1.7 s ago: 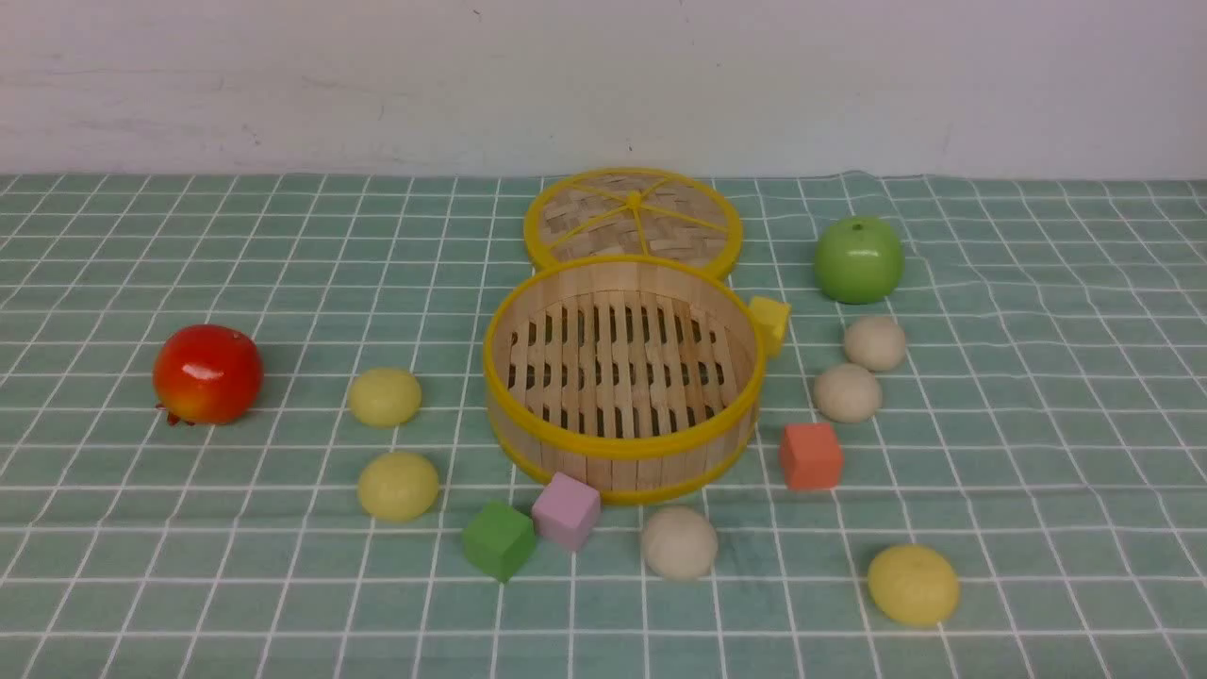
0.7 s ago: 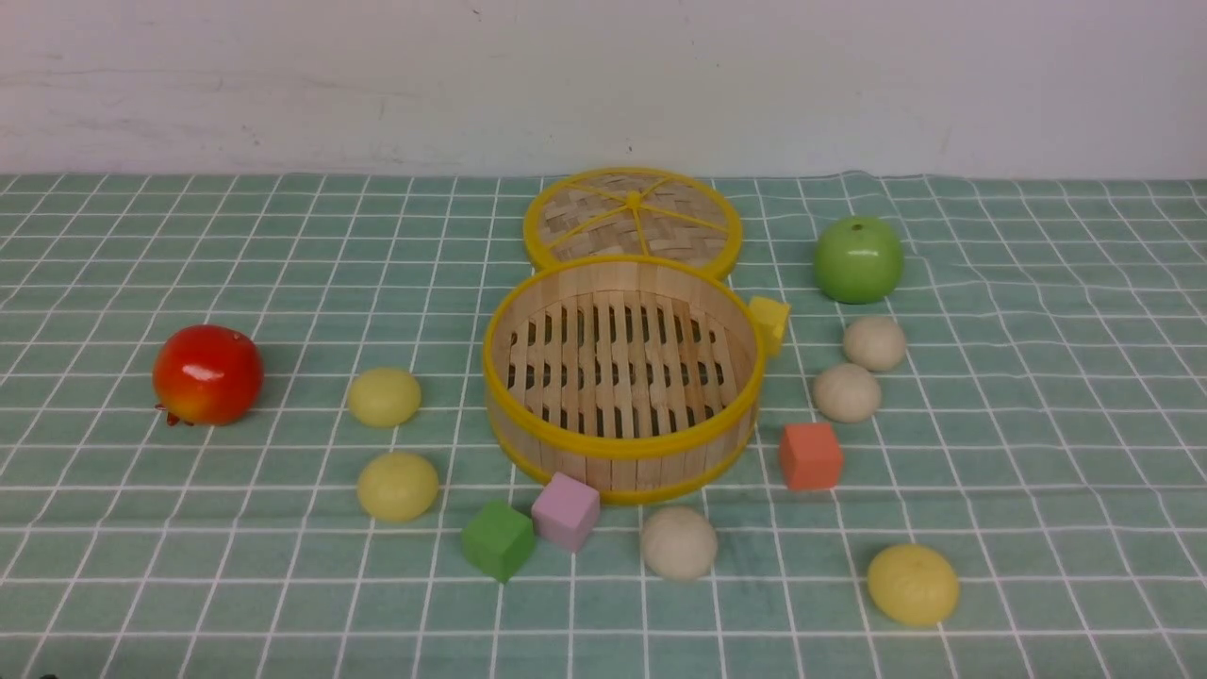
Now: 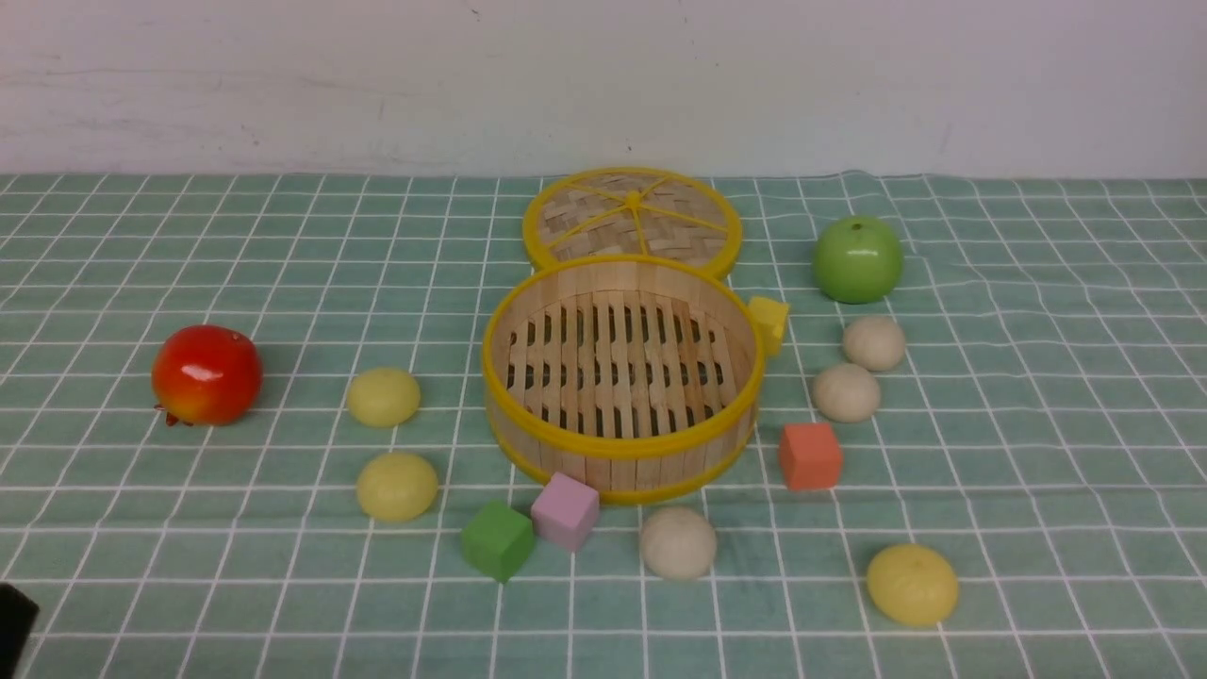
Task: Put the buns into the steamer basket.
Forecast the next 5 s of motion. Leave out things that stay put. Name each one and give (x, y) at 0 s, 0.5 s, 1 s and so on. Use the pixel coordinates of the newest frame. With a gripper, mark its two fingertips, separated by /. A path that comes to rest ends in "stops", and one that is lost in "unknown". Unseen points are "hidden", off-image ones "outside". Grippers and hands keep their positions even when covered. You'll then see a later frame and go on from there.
yellow bun: (398, 487) (398, 487) (398, 487) (398, 487) (398, 487) (398, 488) (399, 490) (458, 429) (553, 366) (560, 396) (562, 397)
robot's left gripper: outside/(0, 611) outside outside/(23, 313) (203, 463)/(246, 441) (376, 439)/(417, 438) (392, 453)/(429, 455) (405, 470)/(419, 471) (477, 355)/(478, 355) (565, 339)/(566, 339) (565, 366)/(575, 364) (535, 359)/(589, 344)

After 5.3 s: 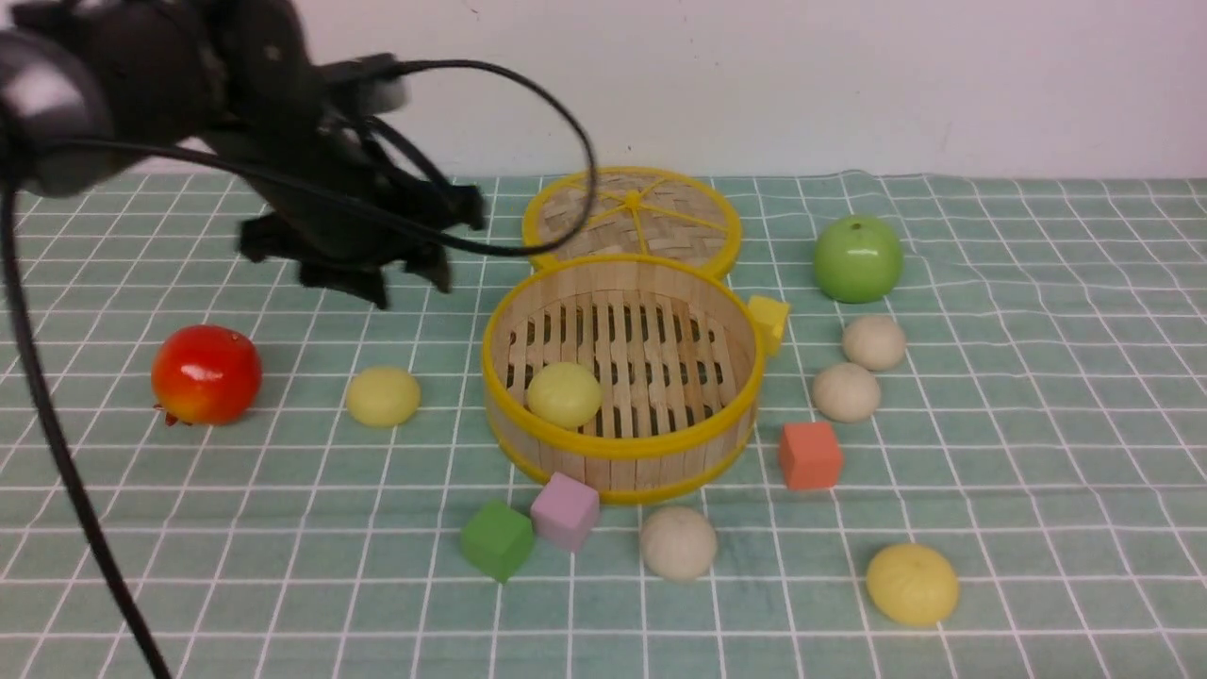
yellow bun: (385, 396) (385, 396) (385, 396) (383, 397) (381, 396) (507, 308) (550, 325) (558, 332) stops
robot's left gripper: (394, 282)/(452, 268) (262, 266)/(316, 251) (363, 351)/(404, 345) (376, 364)/(416, 362) (392, 369)/(395, 369) (493, 257)/(493, 257) (552, 302)/(567, 299) (434, 101)/(512, 89) outside outside outside

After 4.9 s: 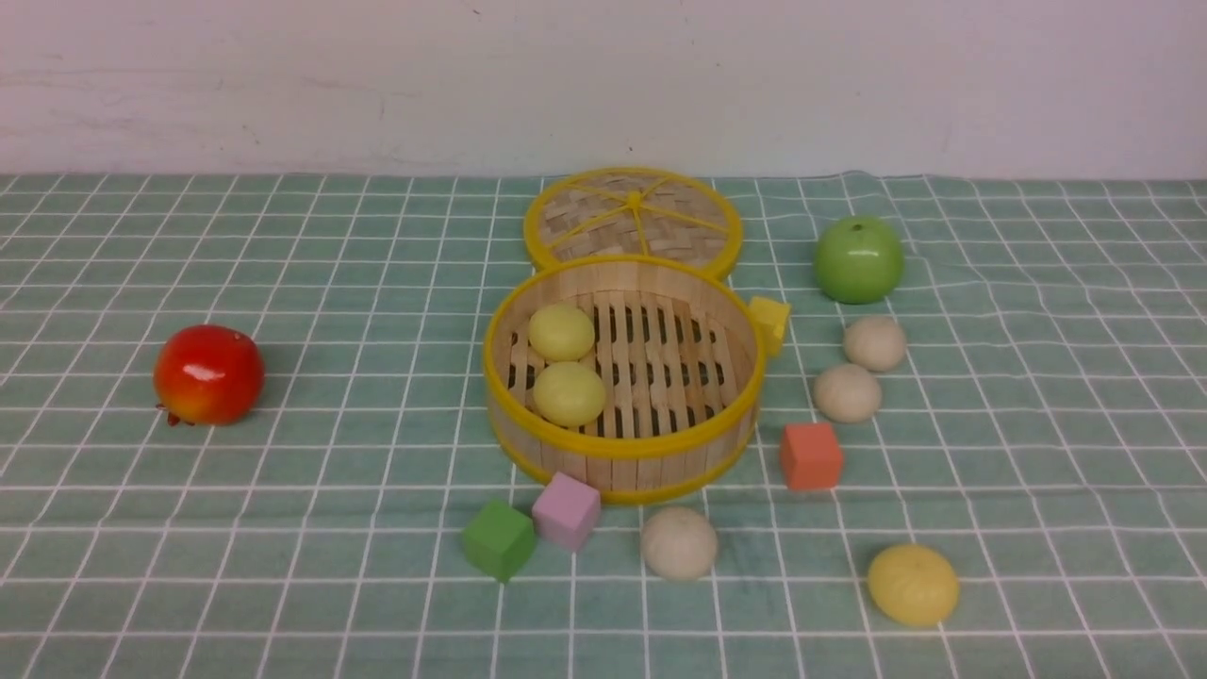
yellow bun: (913, 585) (913, 585) (913, 585) (913, 585) (913, 585) (913, 585) (913, 585) (913, 585) (913, 585) (910, 576) (894, 532)
robot's right gripper: outside outside outside outside outside outside outside (925, 377)/(961, 373) (915, 480)/(949, 472) (904, 543)/(939, 529) (887, 579)/(921, 566)

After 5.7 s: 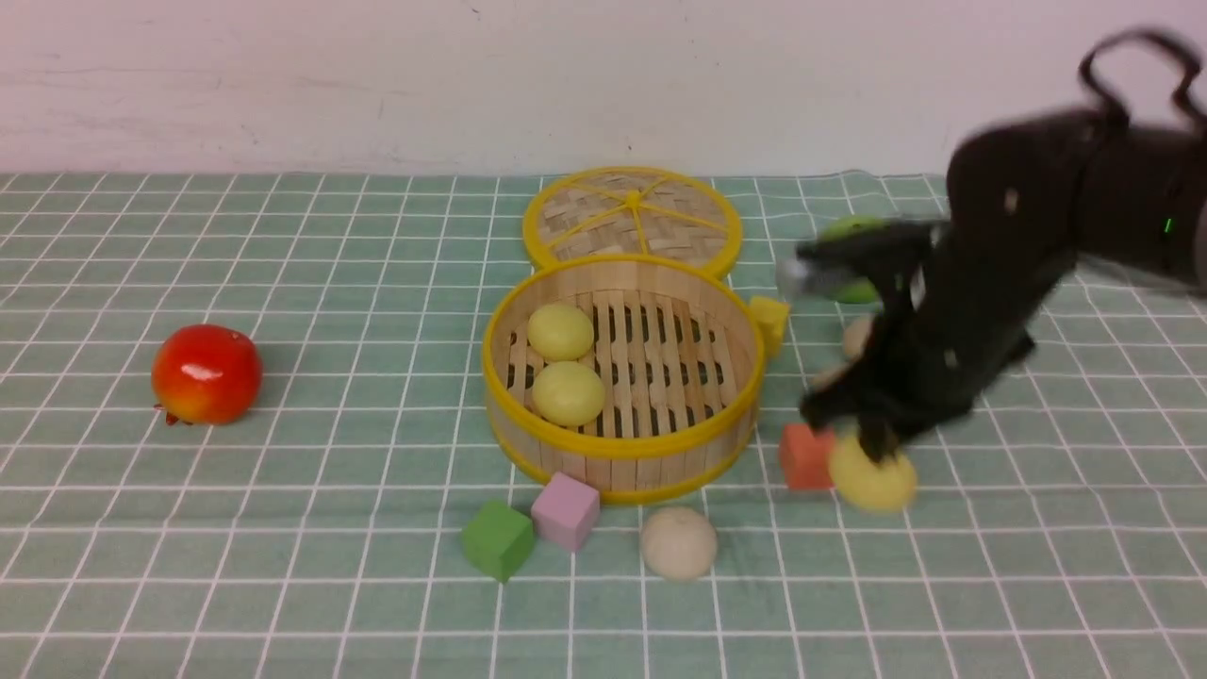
yellow bun: (873, 471) (696, 295) (630, 300) (617, 293) stops
white bun: (873, 343) (873, 343) (873, 343) (873, 343) (873, 343) (873, 343) (829, 298) (731, 264) (683, 315) hidden hidden
robot's right gripper: (867, 459)/(869, 458) (691, 228)/(692, 228) (631, 288)/(635, 287) (683, 207)/(731, 202) (907, 248)/(953, 247) (860, 312)/(898, 311) (876, 295)/(879, 295) (692, 253)/(694, 253) (672, 300)/(691, 297) (711, 272)/(775, 258) (620, 547)/(667, 521)

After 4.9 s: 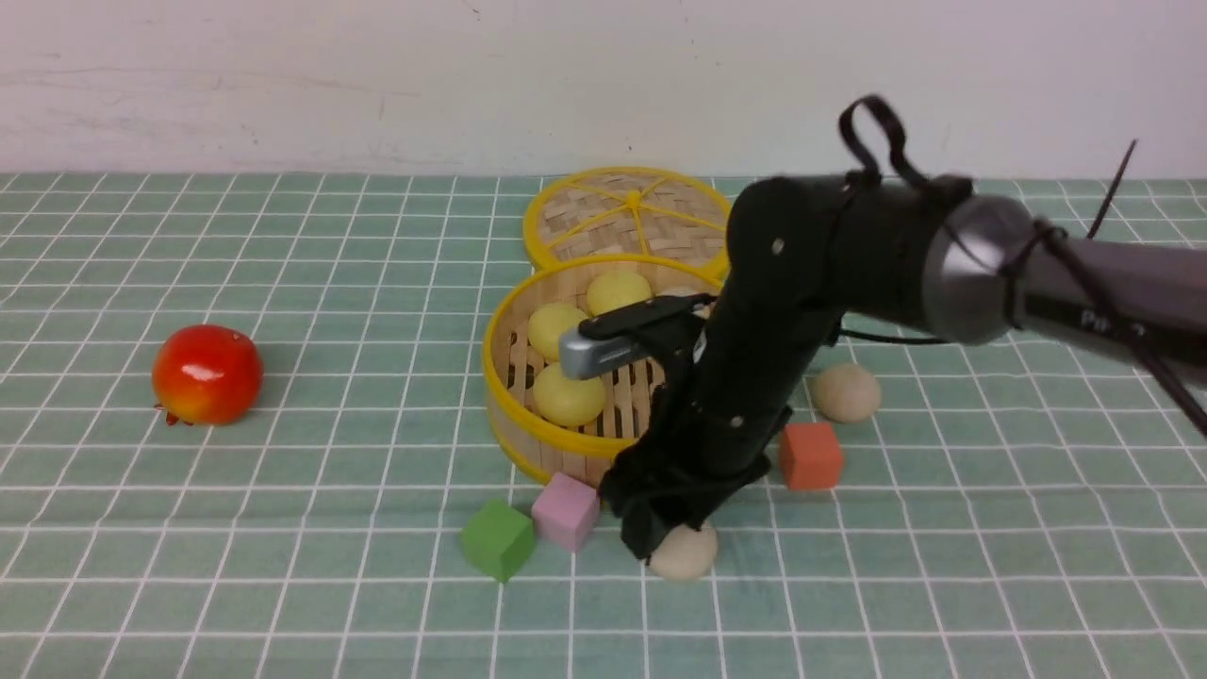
white bun: (679, 543) (679, 543) (680, 545) (667, 465) (632, 255) (632, 347) stops
white bun: (847, 392) (847, 392) (847, 392) (847, 392) (847, 392) (847, 392) (847, 392) (847, 392) (818, 372) (702, 306) (704, 375)
robot's right gripper: (632, 548)/(681, 522) (649, 535)/(687, 514) (648, 509)/(687, 489) (666, 530)/(671, 528) (628, 237)/(632, 236) (619, 339)/(640, 333) (757, 226)/(835, 206) (830, 372)/(873, 367) (847, 360)/(850, 360) (688, 299)/(692, 299) (672, 315)/(733, 308)

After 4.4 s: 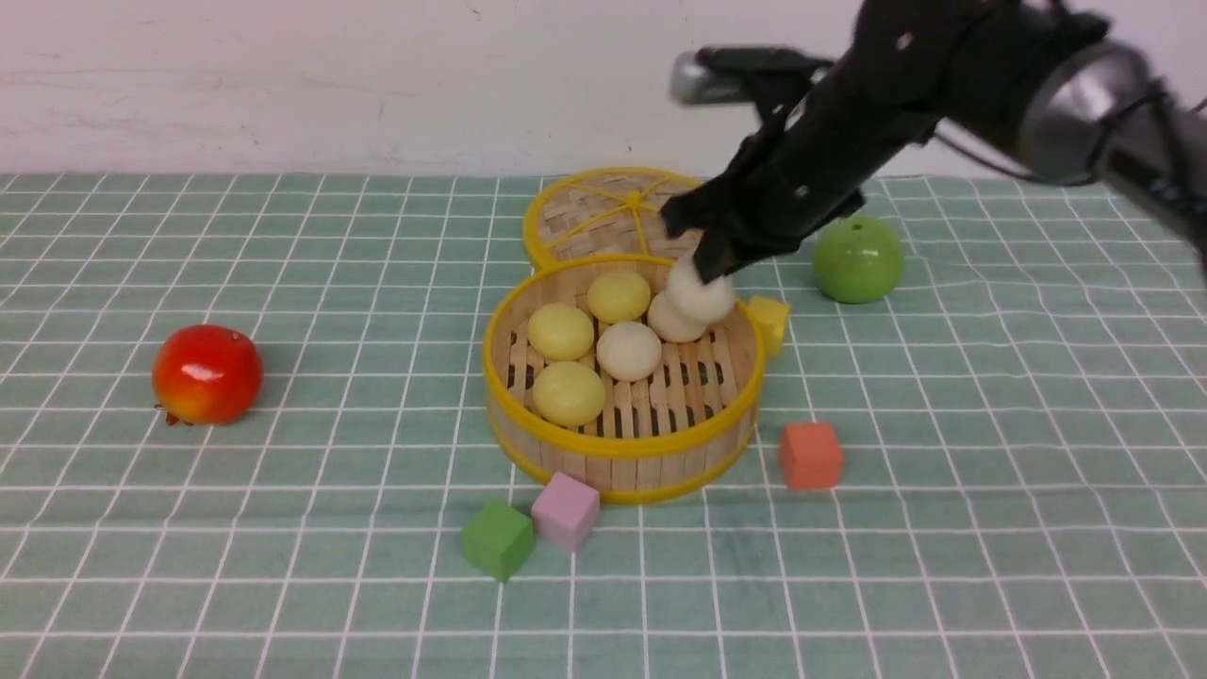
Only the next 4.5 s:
white bun: (702, 289) (703, 375) stops
robot's right gripper: (701, 270)/(703, 269) (674, 338)/(720, 333) (870, 84)/(924, 77) outside outside outside outside stops

